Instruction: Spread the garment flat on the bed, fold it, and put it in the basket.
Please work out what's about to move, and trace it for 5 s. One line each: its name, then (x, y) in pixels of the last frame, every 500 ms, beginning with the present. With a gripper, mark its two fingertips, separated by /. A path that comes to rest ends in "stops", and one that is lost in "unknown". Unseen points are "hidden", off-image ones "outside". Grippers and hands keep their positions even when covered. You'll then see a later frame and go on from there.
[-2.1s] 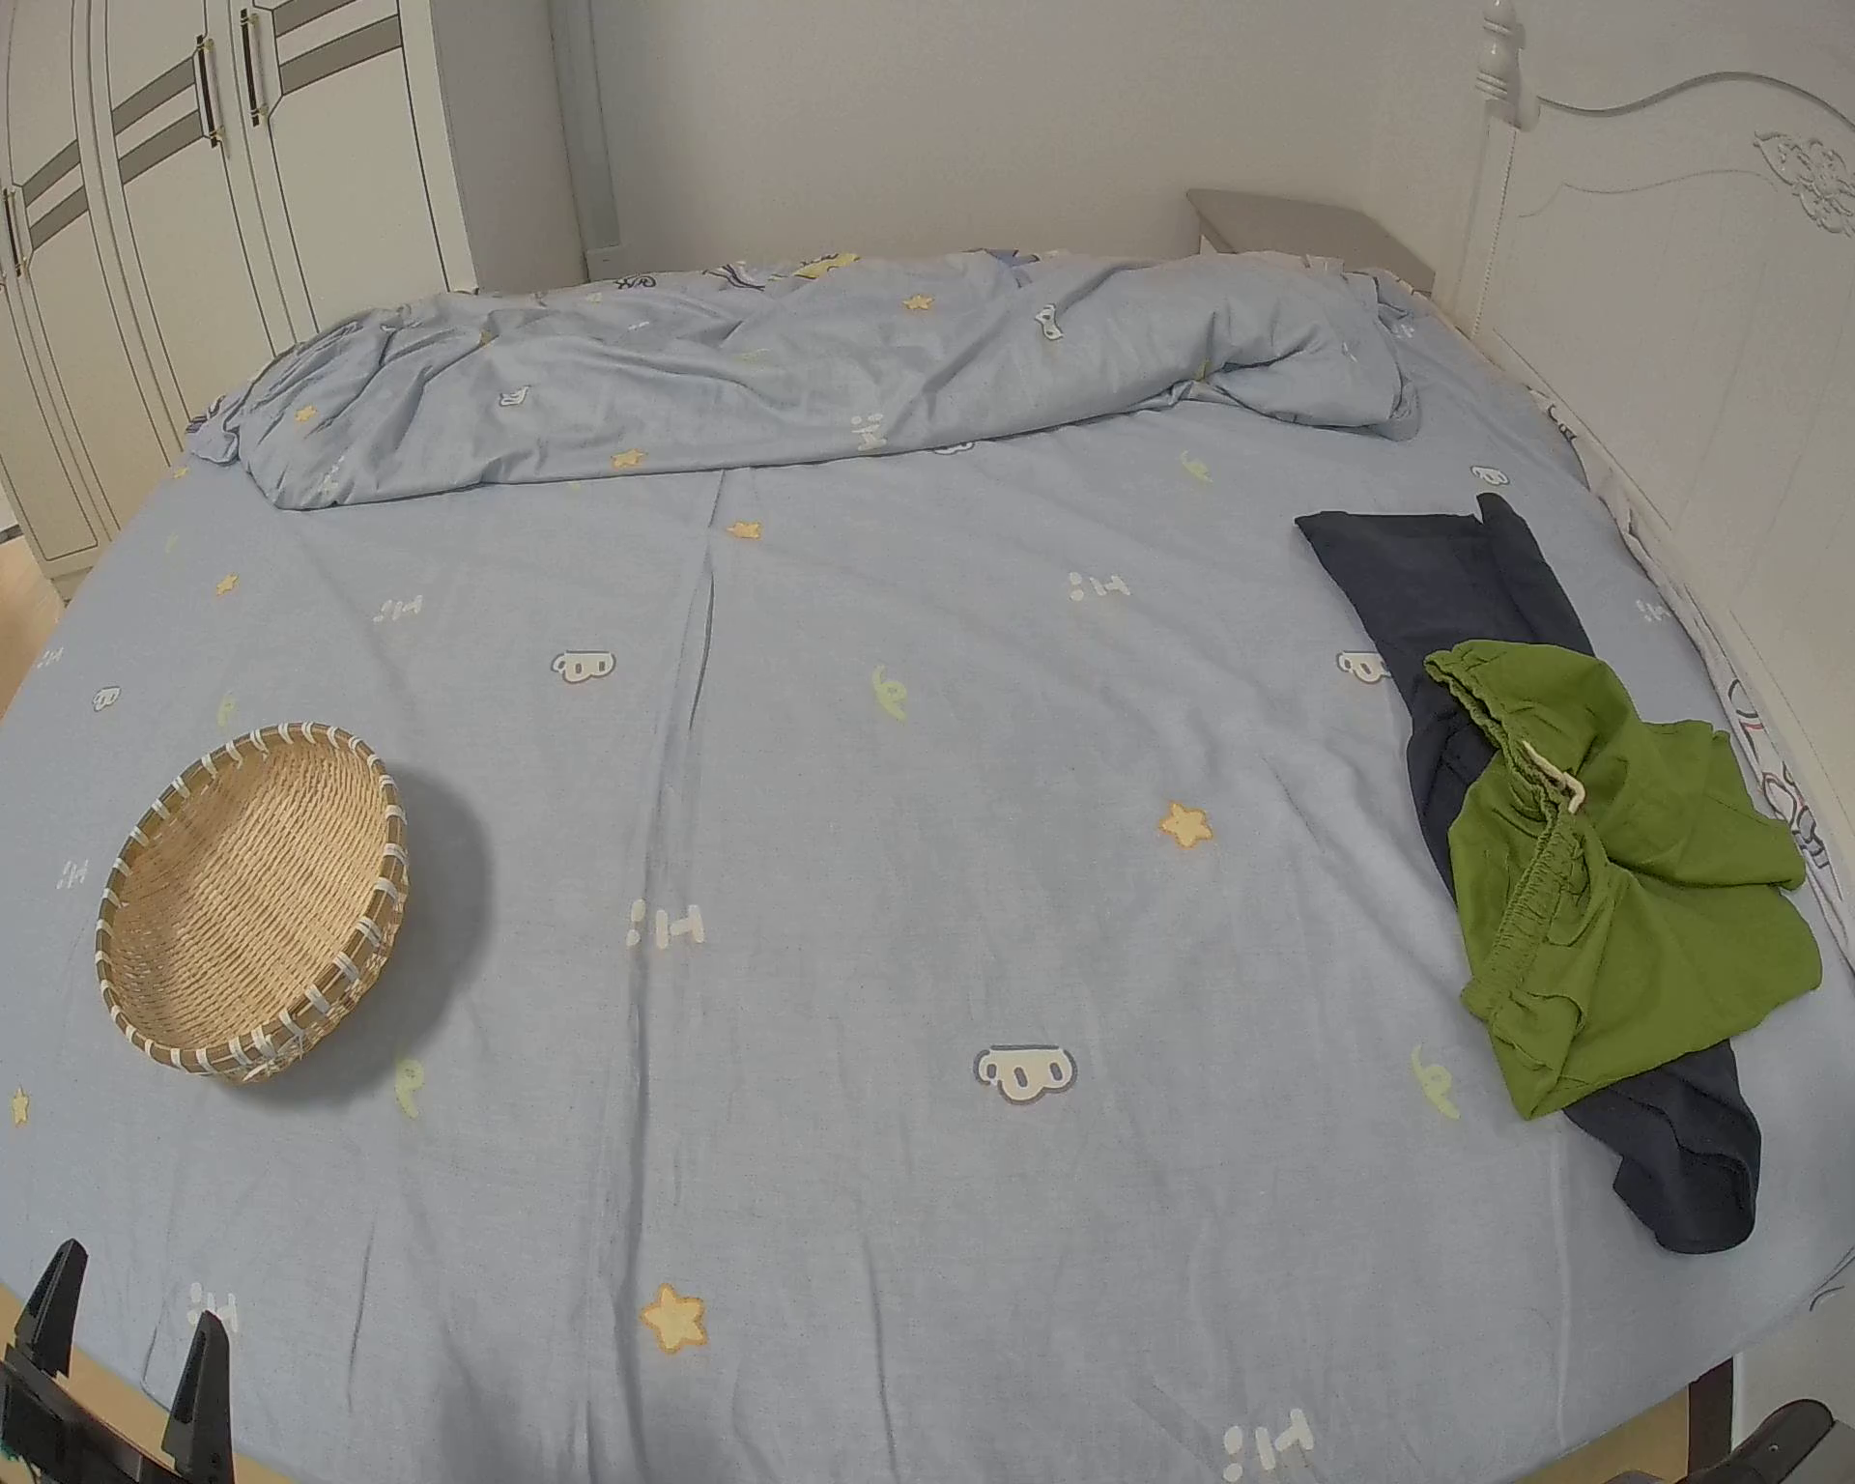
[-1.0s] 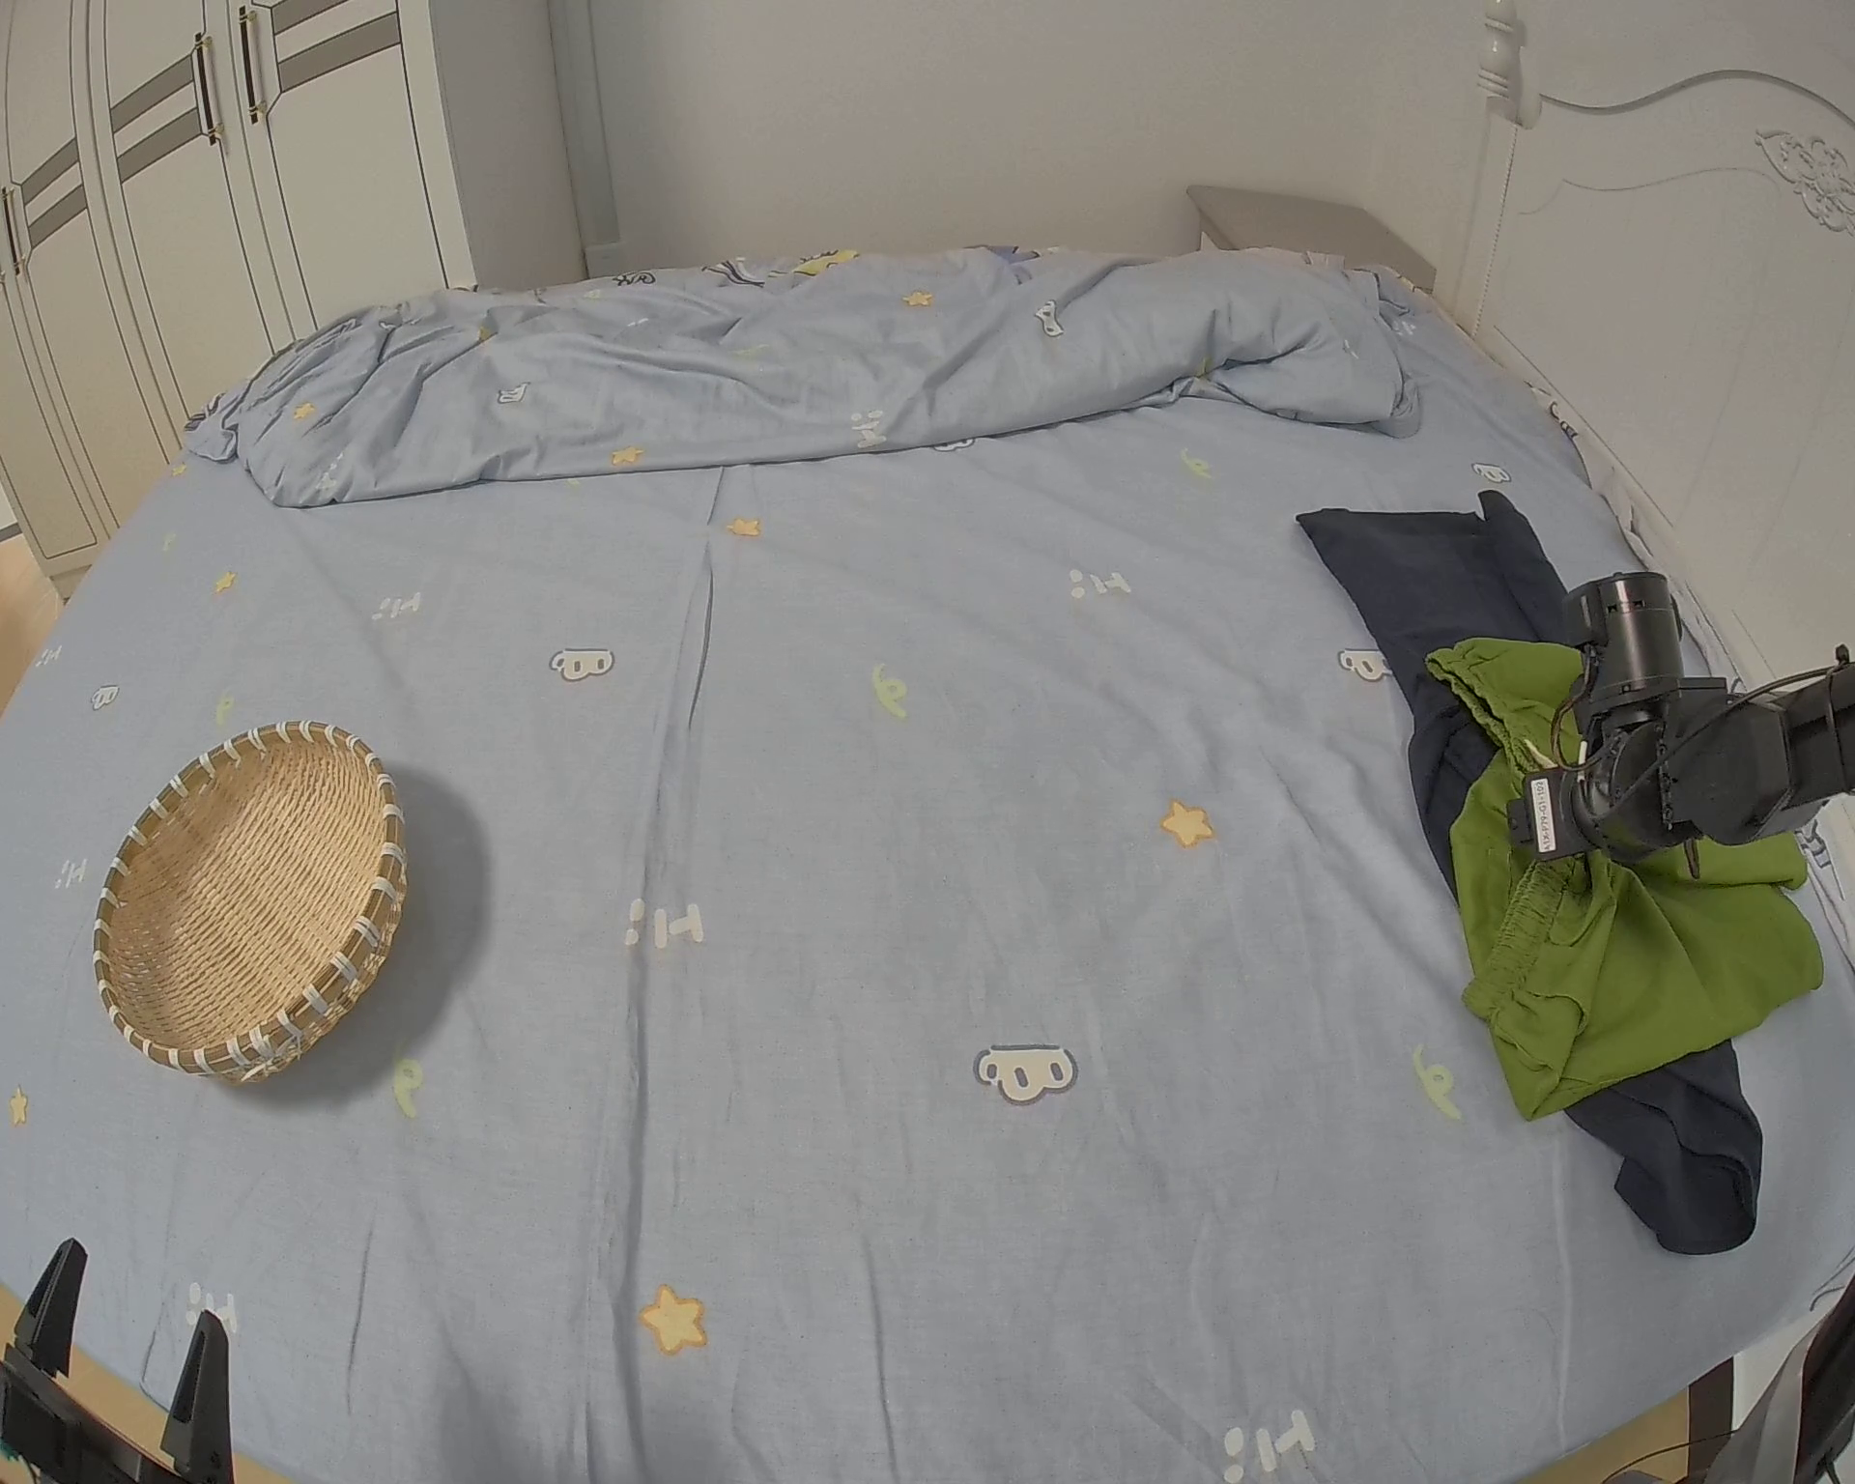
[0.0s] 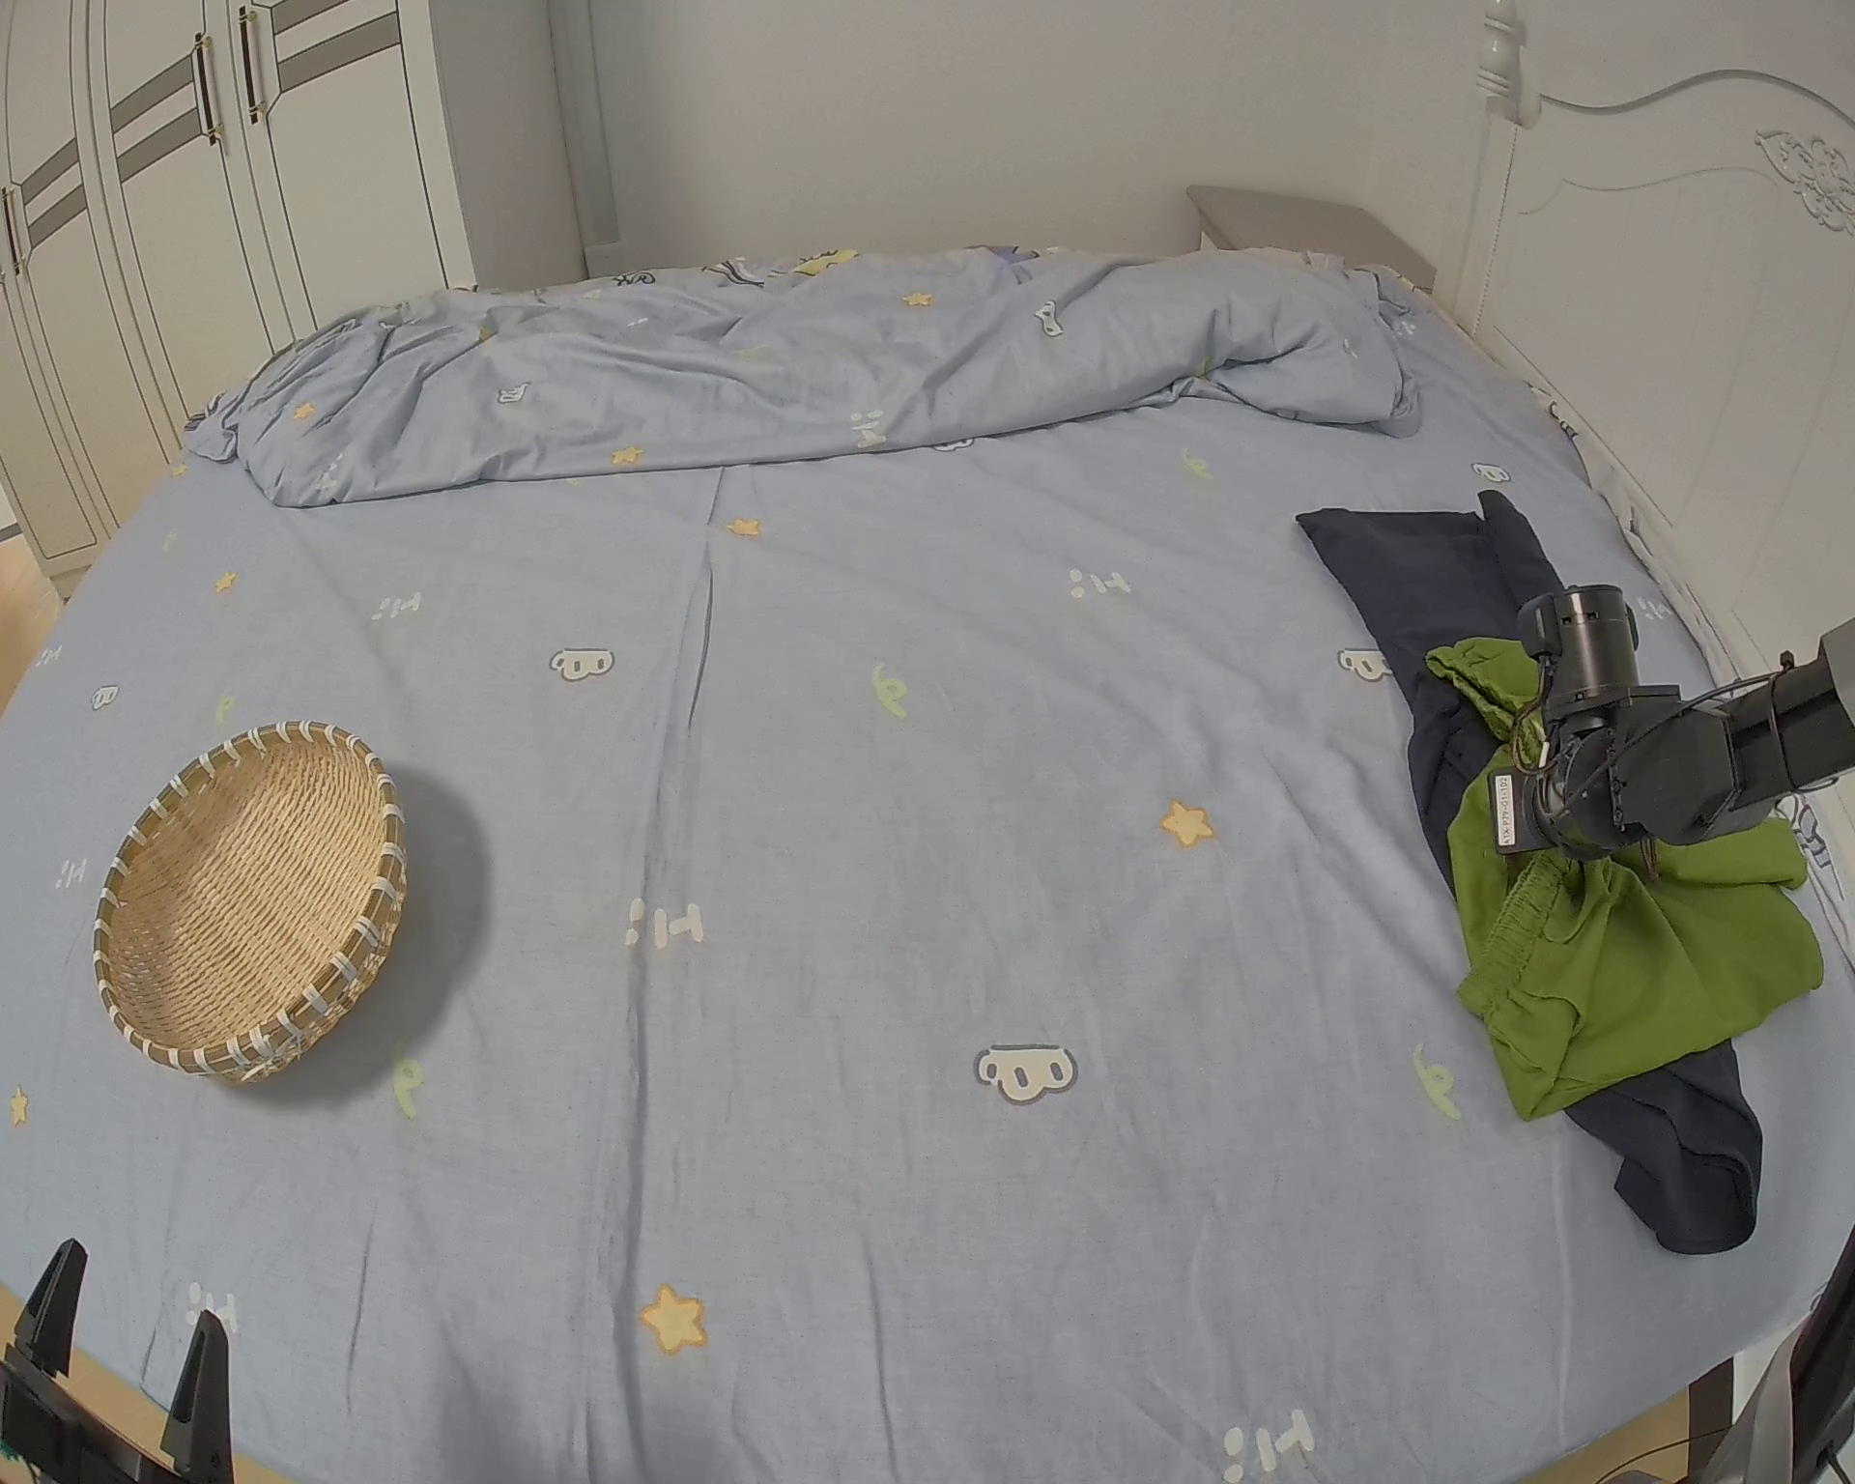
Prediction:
green shorts: (1609, 875) (1588, 872) (1452, 905) (1264, 975) (1103, 1011) (1050, 1053) (1029, 1070) stops
robot's left gripper: (79, 1237)/(211, 1311) (79, 1237)/(211, 1311) (78, 1237)/(211, 1311) (78, 1237)/(211, 1310) (78, 1237)/(211, 1310) (79, 1237)/(213, 1312) (64, 1224)/(192, 1297) (79, 1091)/(146, 1179) (477, 1159)/(536, 1160) (596, 1276)/(662, 1255) (615, 1273)/(683, 1245)
robot's right gripper: (1542, 805)/(1556, 803) (1437, 755)/(1453, 758) (1265, 743)/(1286, 746) (993, 730)/(1025, 727) (777, 761)/(810, 761) (643, 922)/(878, 887) (959, 712)/(1160, 728) (1220, 718)/(1372, 762) (1397, 821)/(1509, 878) (1428, 862)/(1532, 919) (1430, 865)/(1534, 922)

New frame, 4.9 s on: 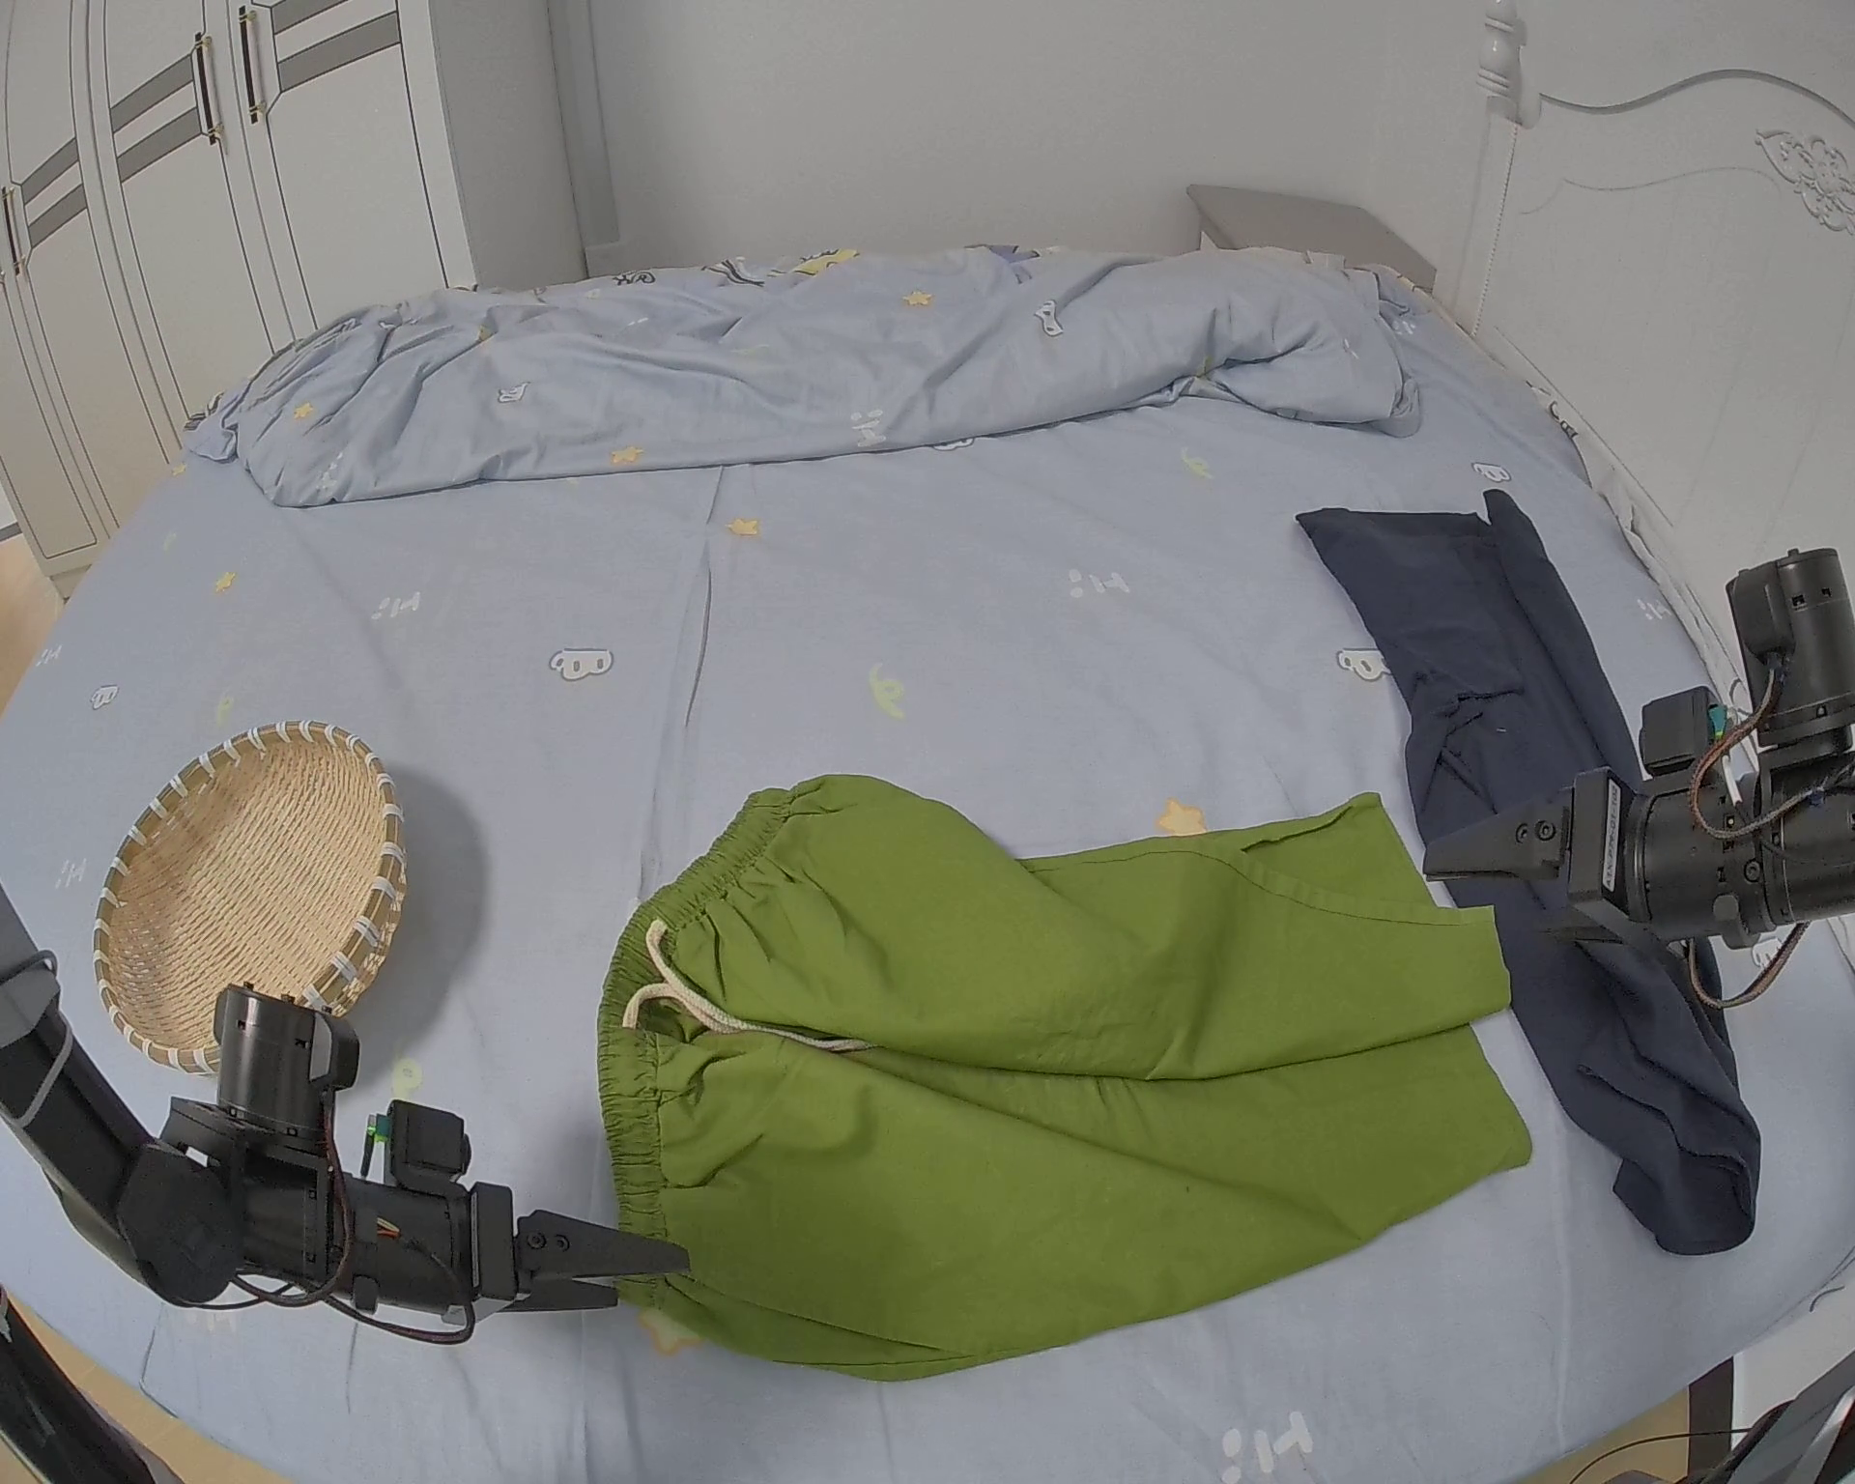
green shorts: (1029, 1070) (1029, 1070) (1029, 1070) (1028, 1069) (1021, 1067) (984, 1067) (977, 1067) (977, 1067) (977, 1067) (970, 1075) (954, 1097)
robot's left gripper: (613, 1284)/(680, 1256) (619, 1276)/(688, 1245) (620, 1264)/(697, 1236) (652, 1262)/(713, 1246) (626, 1246)/(633, 1243) (505, 1209)/(511, 1204) (500, 1201)/(505, 1196) (500, 1201)/(505, 1196) (500, 1195)/(505, 1190) (495, 1191)/(499, 1186) (461, 1244)/(465, 1238)
robot's right gripper: (1430, 865)/(1534, 922) (1430, 866)/(1534, 923) (1427, 865)/(1531, 921) (1427, 866)/(1531, 921) (1426, 881)/(1529, 935) (1436, 996)/(1521, 1050) (1407, 1234)/(1471, 1257) (1385, 1219)/(1444, 1233) (1401, 1202)/(1414, 1205) (1416, 1170)/(1420, 1172) (1458, 1156)/(1463, 1161)

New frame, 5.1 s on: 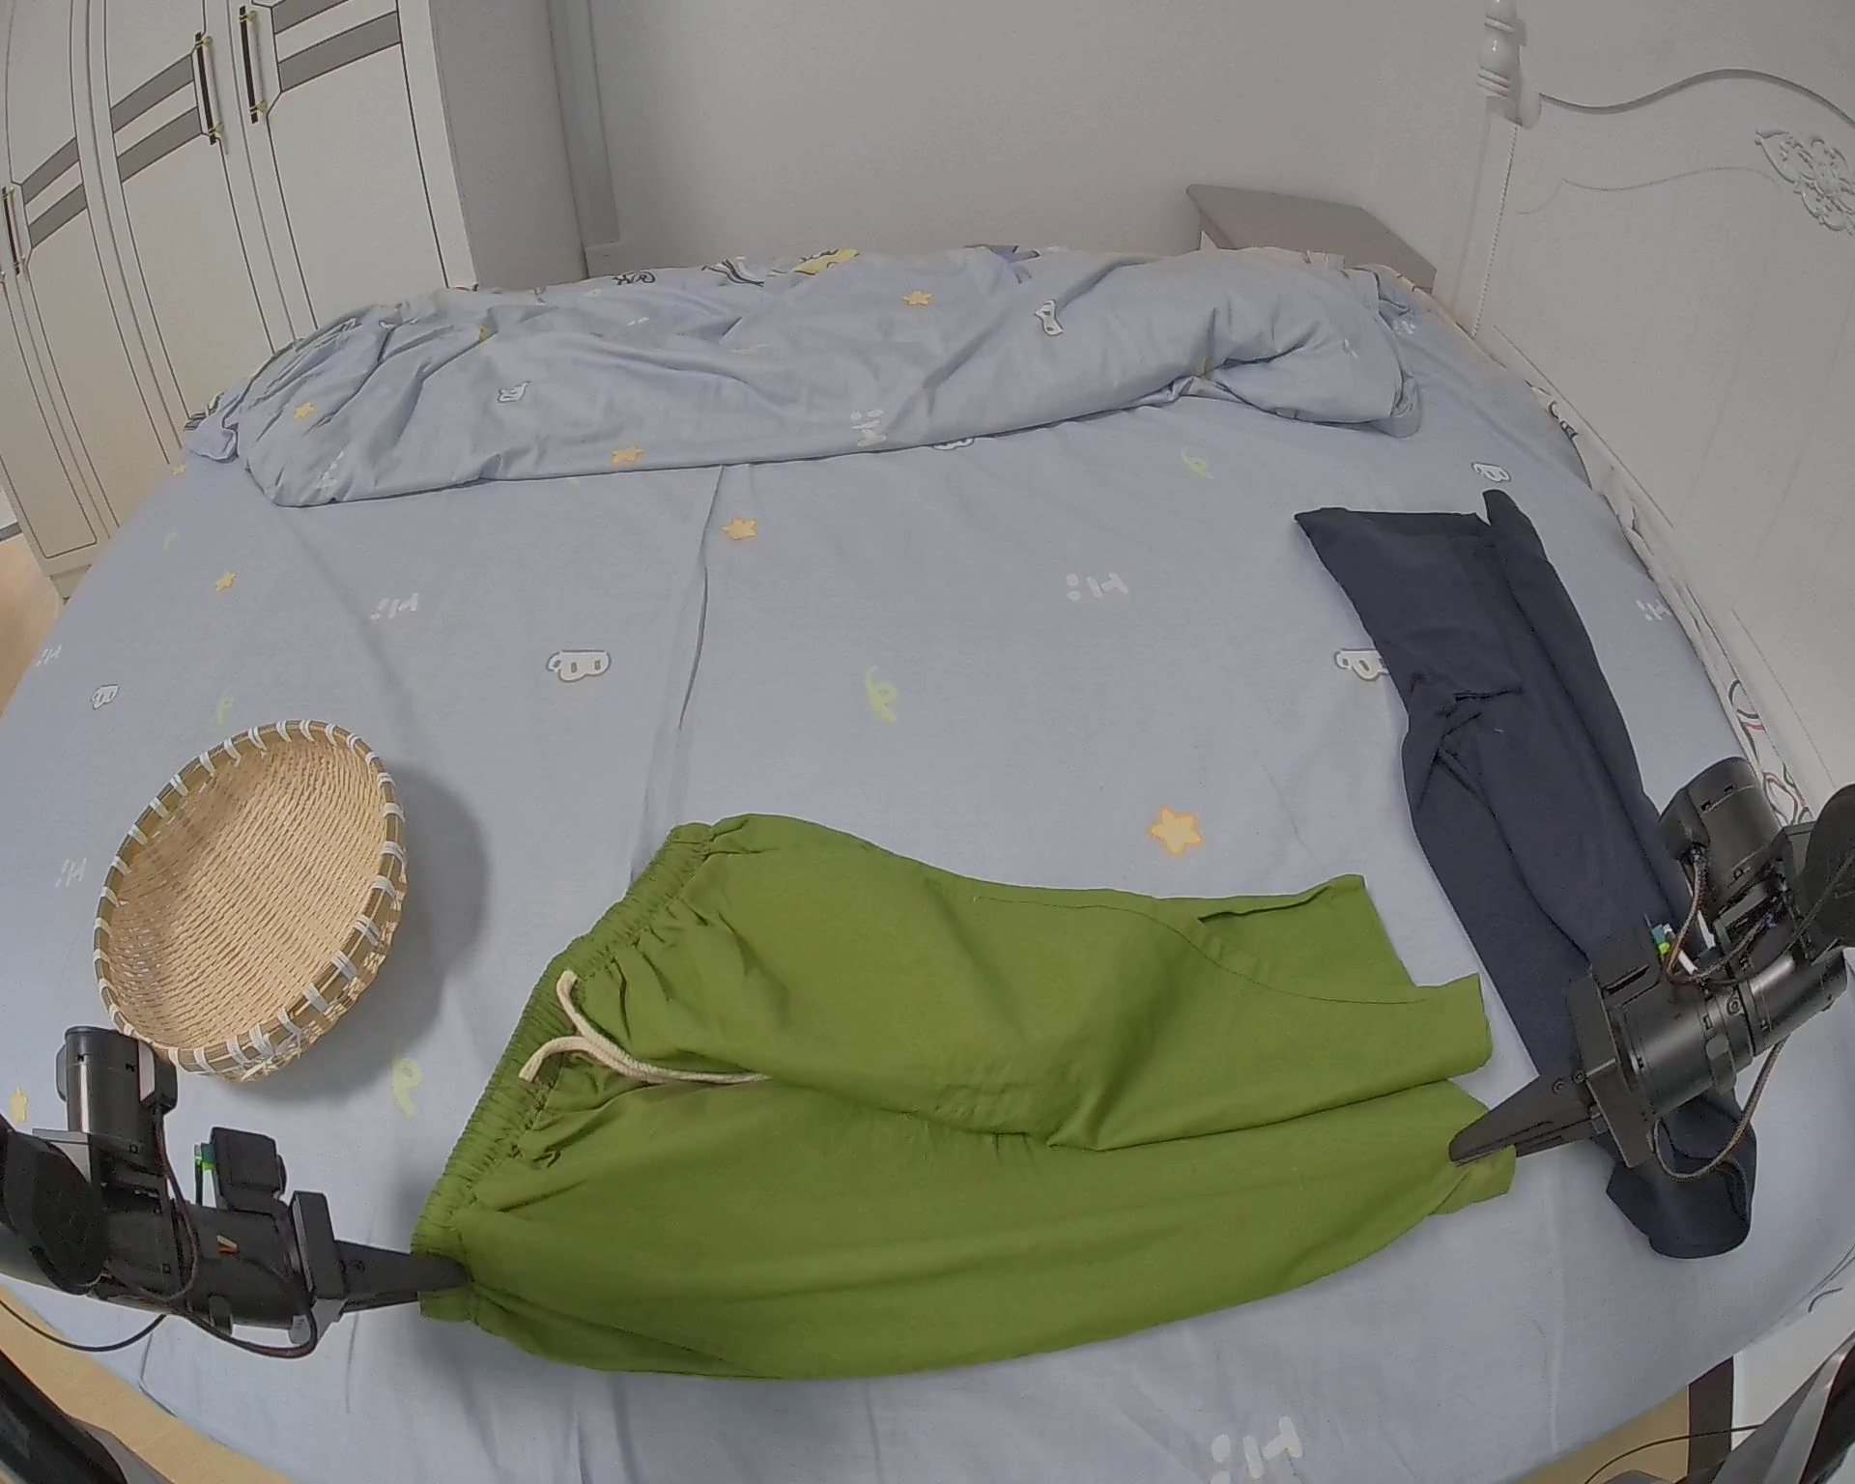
green shorts: (951, 1101) (943, 1138) stops
robot's left gripper: (454, 1269)/(459, 1265) (443, 1310)/(448, 1306) (451, 1329)/(458, 1324) (375, 1279)/(428, 1233) (314, 997)/(368, 938) (502, 850)/(567, 797) (616, 861)/(684, 820) (637, 890)/(705, 852) (670, 888)/(676, 885) (644, 868)/(650, 865) (639, 861)/(645, 858)
robot's right gripper: (1457, 1152)/(1462, 1156) (1426, 1281)/(1431, 1283) (1398, 1314)/(1411, 1318) (1391, 1250)/(1470, 1276) (1438, 1061)/(1508, 1099) (1436, 943)/(1504, 982) (1426, 949)/(1495, 988) (1421, 958)/(1490, 996) (1420, 958)/(1490, 996) (1435, 1017)/(1504, 1057) (1421, 1101)/(1492, 1136)

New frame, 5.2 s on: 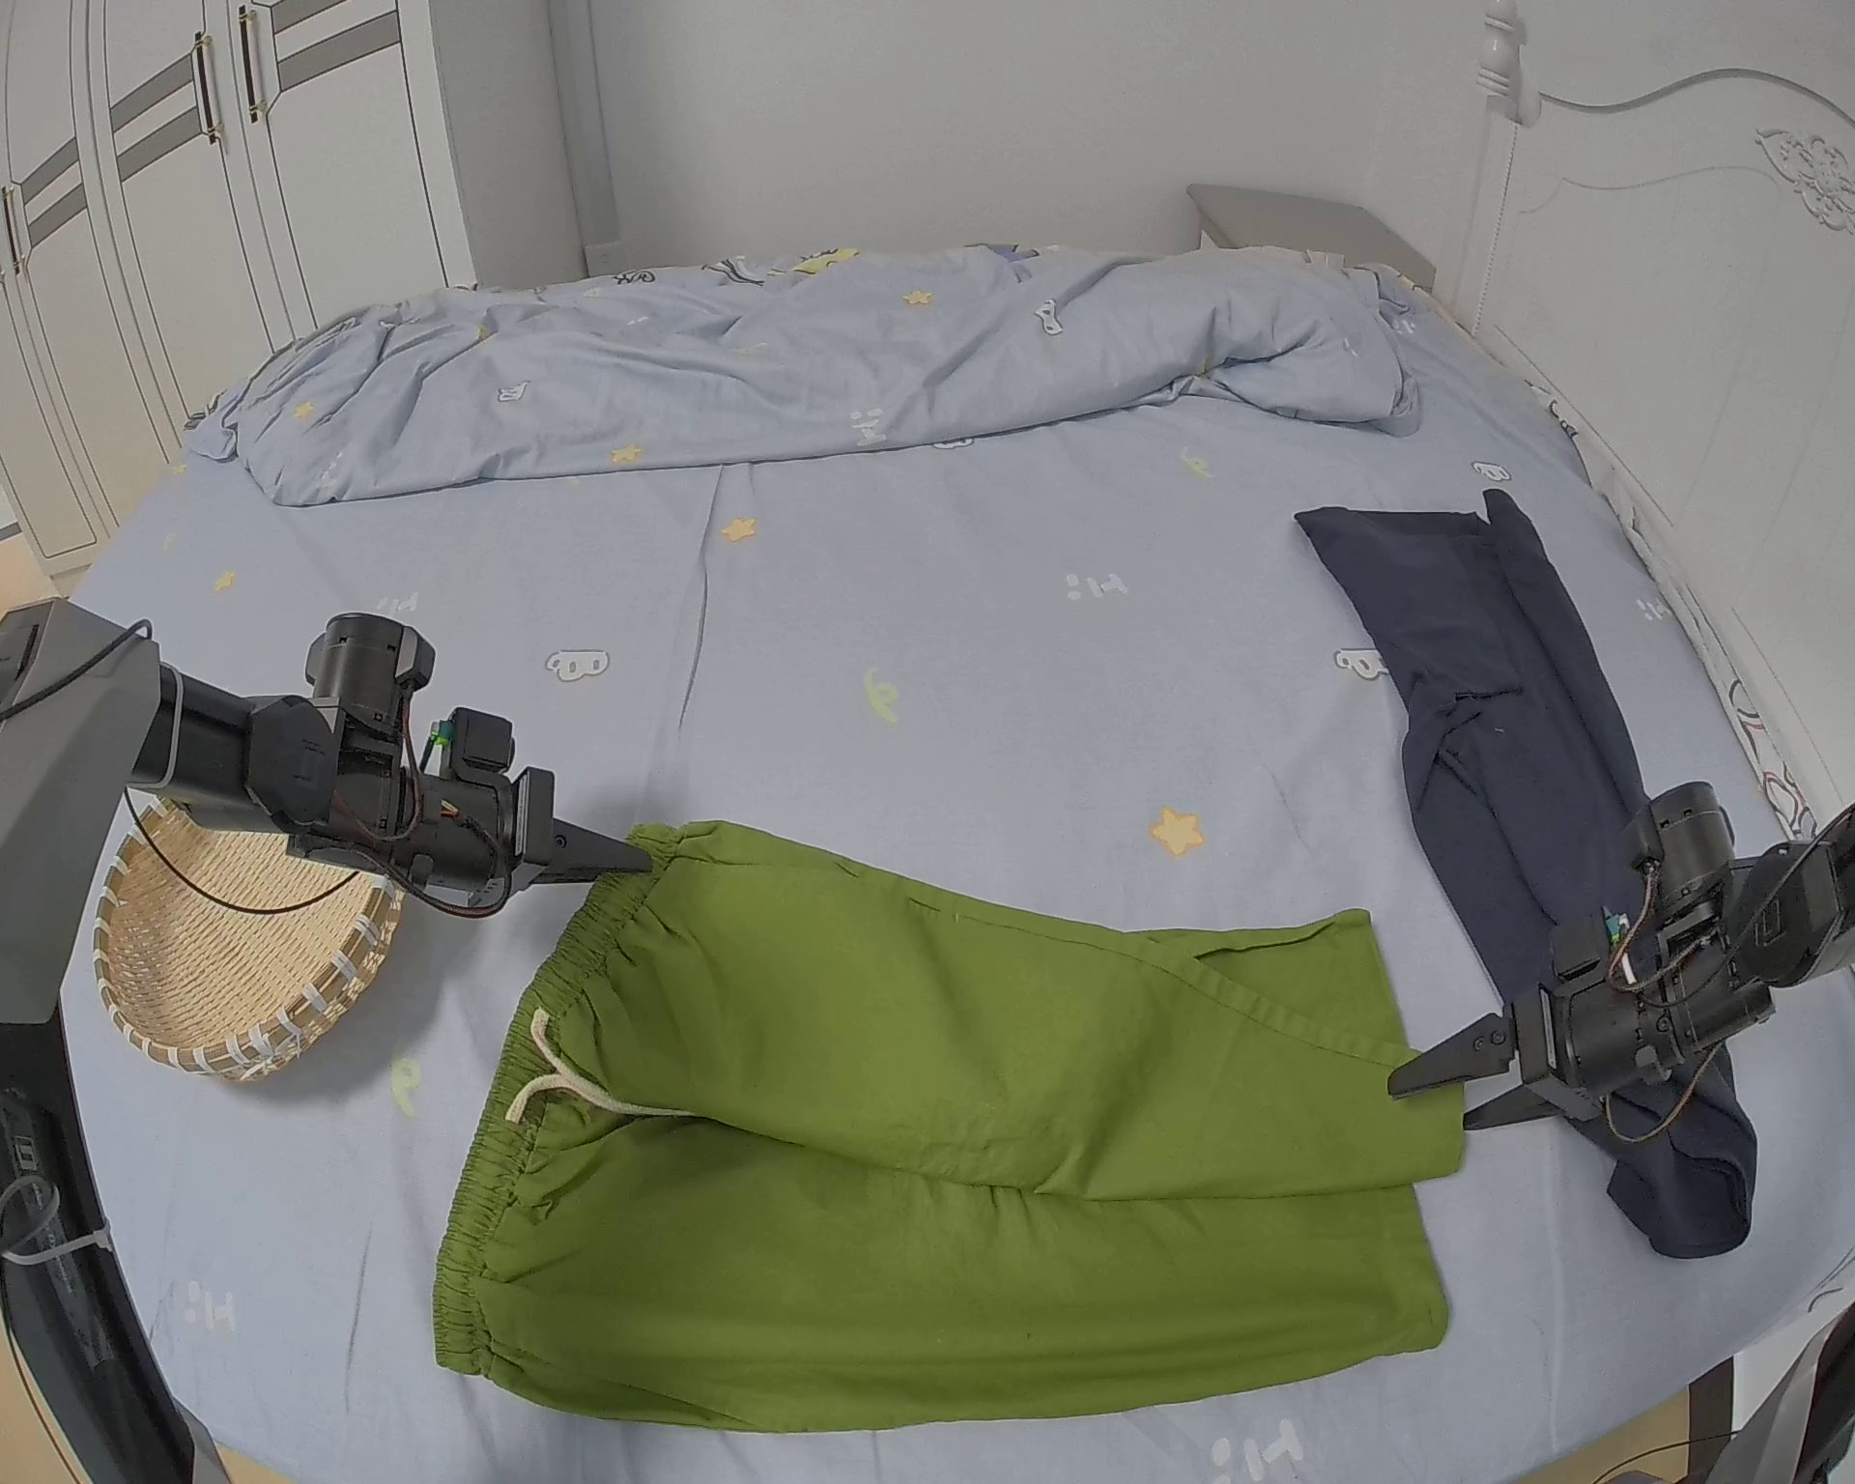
green shorts: (936, 1142) (936, 1142) (934, 1134) (932, 1104) (931, 1061) (928, 1041) (923, 1024) (929, 999) (930, 985) (935, 1006) (936, 1021)
robot's left gripper: (639, 860)/(644, 857) (638, 860)/(643, 857) (628, 858)/(633, 854) (551, 812)/(556, 808) (488, 772)/(493, 768) (433, 752)/(438, 747) (429, 732)/(434, 728) (443, 717)/(448, 714) (463, 702)/(469, 699) (483, 726)/(493, 720) (476, 746)/(544, 711)
robot's right gripper: (1395, 1088)/(1466, 1120) (1396, 1095)/(1443, 1117) (1430, 1096)/(1434, 1098) (1439, 922)/(1443, 924) (1387, 758)/(1393, 759) (1389, 698)/(1395, 700) (1313, 638)/(1320, 639) (1260, 560)/(1267, 561) (1251, 570)/(1259, 571) (1241, 610)/(1256, 611) (1187, 622)/(1300, 629)

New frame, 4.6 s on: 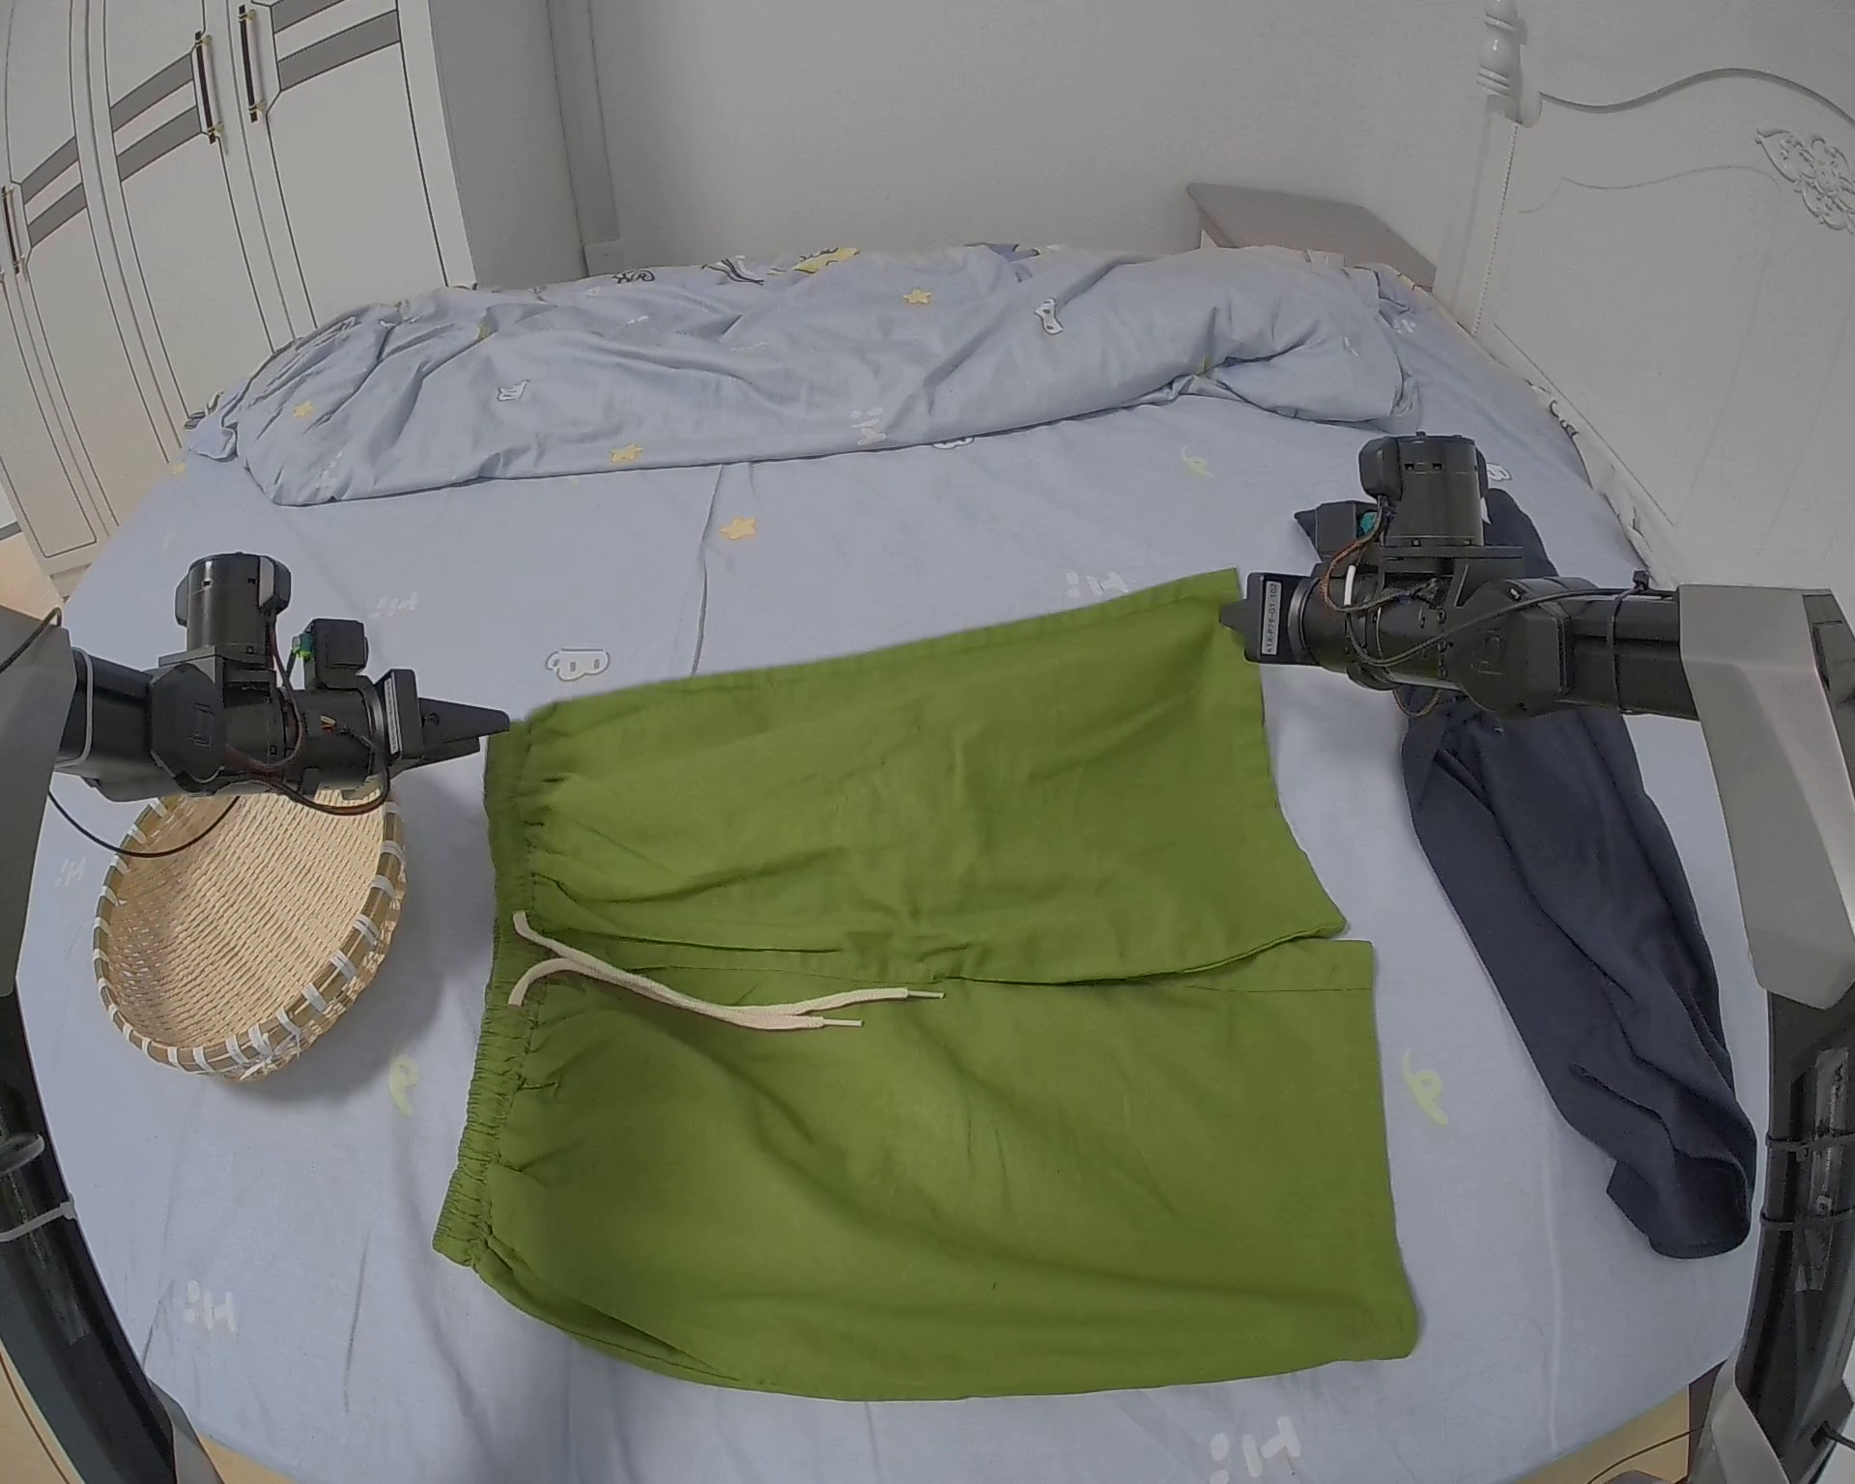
green shorts: (936, 1011) (936, 1024) (936, 1026) (936, 1026) (936, 1026) (936, 1026) (934, 1031) (930, 1039) stops
robot's left gripper: (478, 733)/(506, 718) (476, 744)/(545, 708) (448, 859)/(511, 811) (427, 1148)/(455, 1099) (422, 1212)/(472, 1175) (461, 1218)/(514, 1186) (498, 1223)/(549, 1200) (475, 1243)/(480, 1240) (439, 1278)/(444, 1274) (437, 1266)/(442, 1262) (430, 1251)/(435, 1247)
robot's right gripper: (1224, 614)/(1269, 617) (1197, 616)/(1309, 627) (1271, 691)/(1379, 729) (1343, 898)/(1446, 941) (1383, 902)/(1481, 943) (1390, 896)/(1487, 938) (1393, 895)/(1489, 939) (1396, 935)/(1493, 975) (1381, 1165)/(1463, 1196) (1357, 1273)/(1434, 1301) (1281, 1311)/(1364, 1324)

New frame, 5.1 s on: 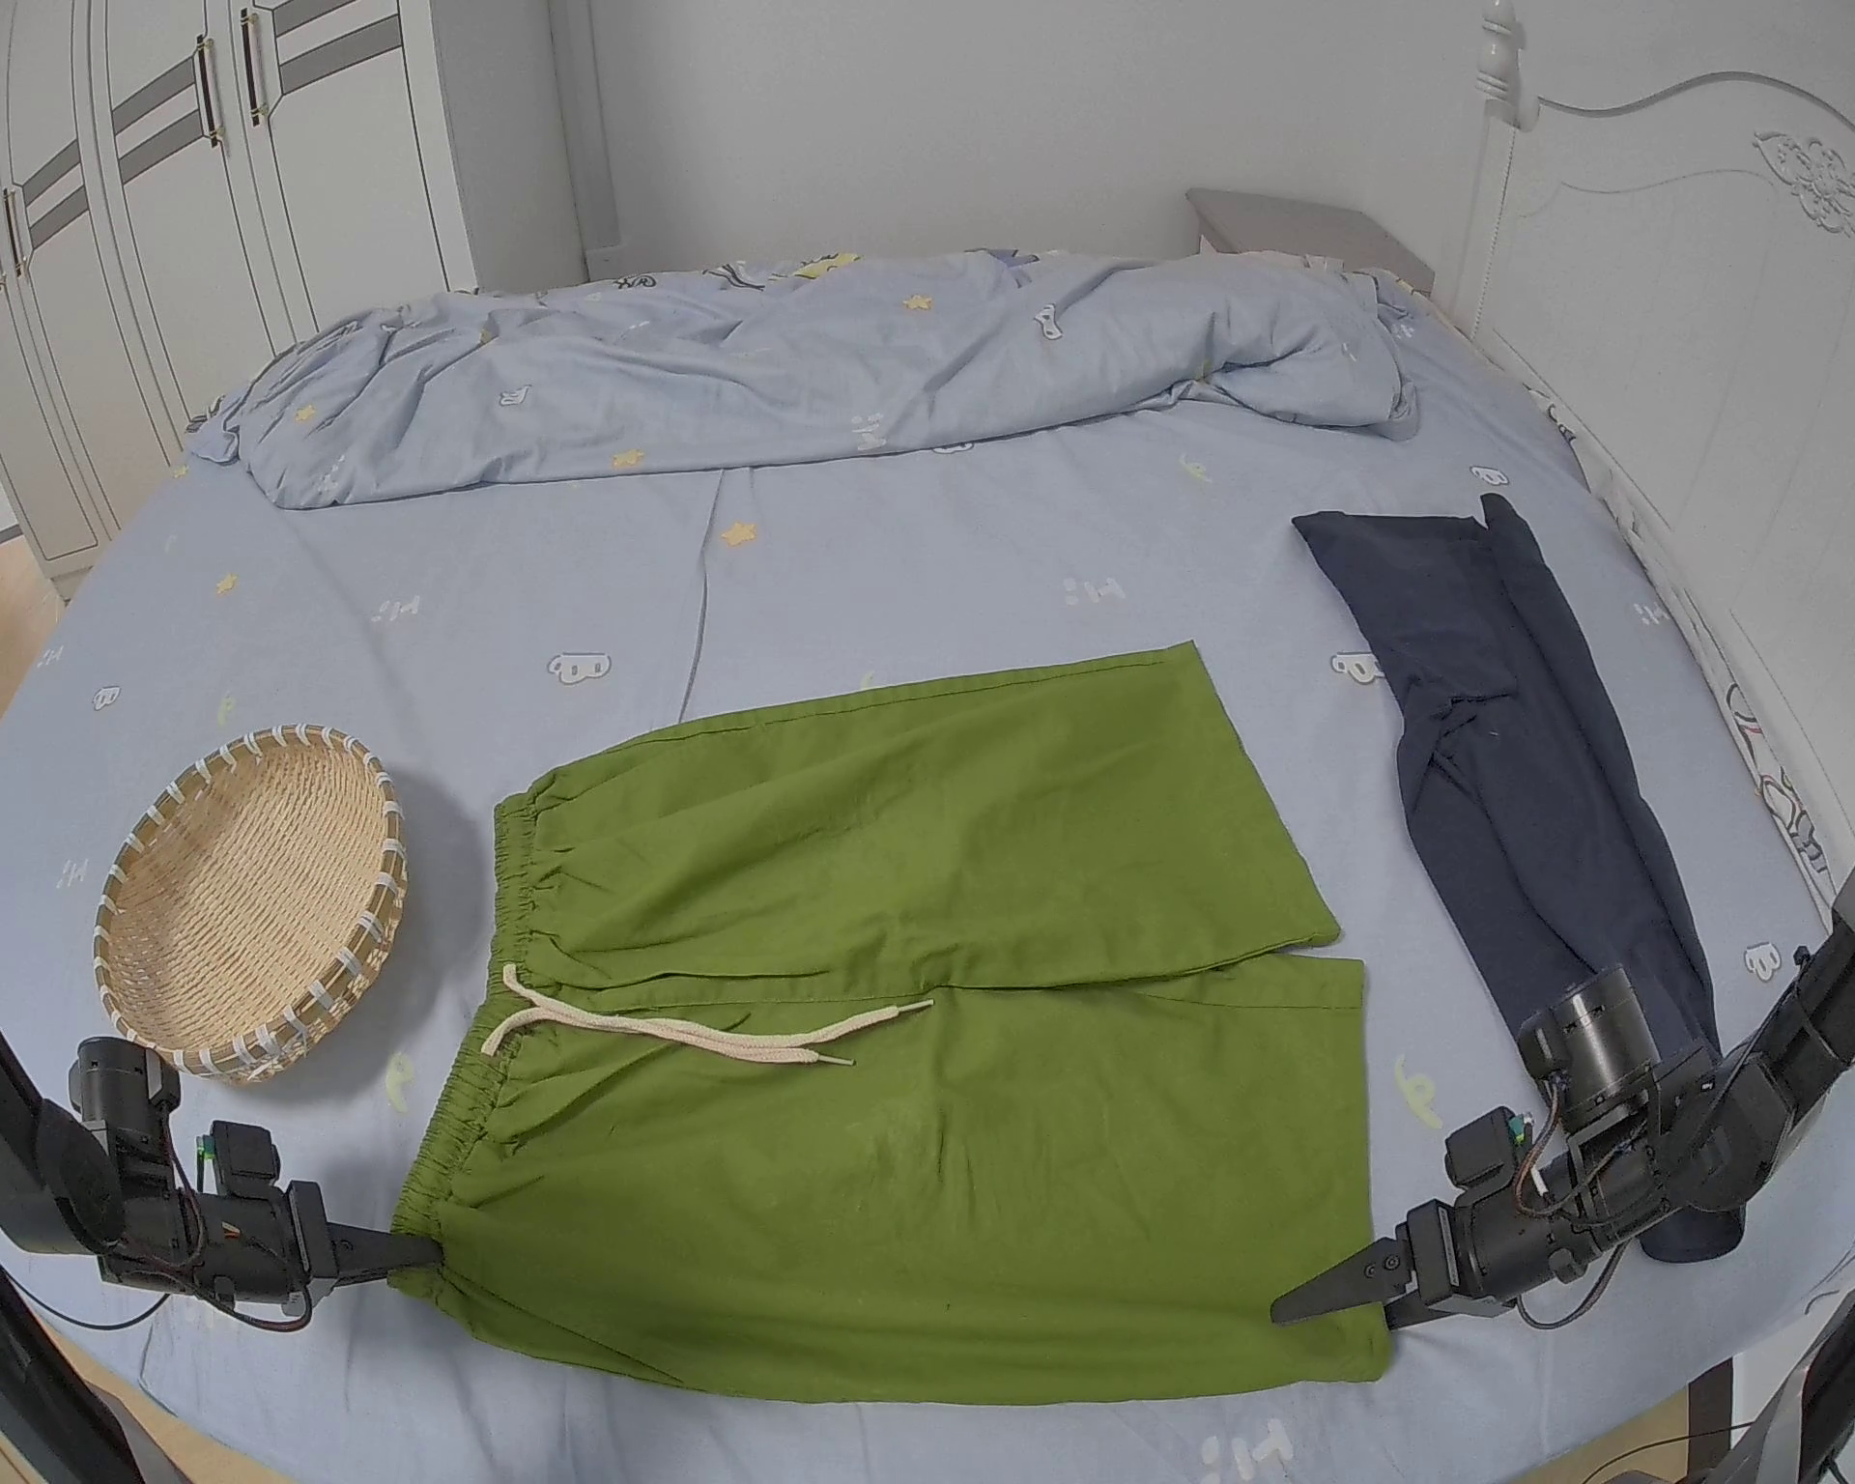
green shorts: (916, 1043) (916, 1043) (918, 1067) (920, 1096) (923, 1088) (925, 1027) (927, 966) (916, 914) stops
robot's left gripper: (430, 1250)/(435, 1246) (430, 1250)/(435, 1246) (430, 1250)/(435, 1247) (432, 1293)/(437, 1289) (440, 1399)/(446, 1396) (417, 1358)/(424, 1356) (352, 1071)/(358, 1063) (403, 917)/(410, 907) (415, 905)/(422, 896) (418, 912)/(425, 903) (426, 930)/(436, 916)
robot's right gripper: (1275, 1314)/(1359, 1326) (1260, 1336)/(1342, 1346) (1315, 1365)/(1321, 1365) (1364, 1409)/(1369, 1409) outside (1402, 1390)/(1408, 1388) (1356, 941)/(1363, 944) (1292, 682)/(1299, 686) (1252, 660)/(1258, 664) (1231, 687)/(1238, 689) (1217, 715)/(1224, 718)

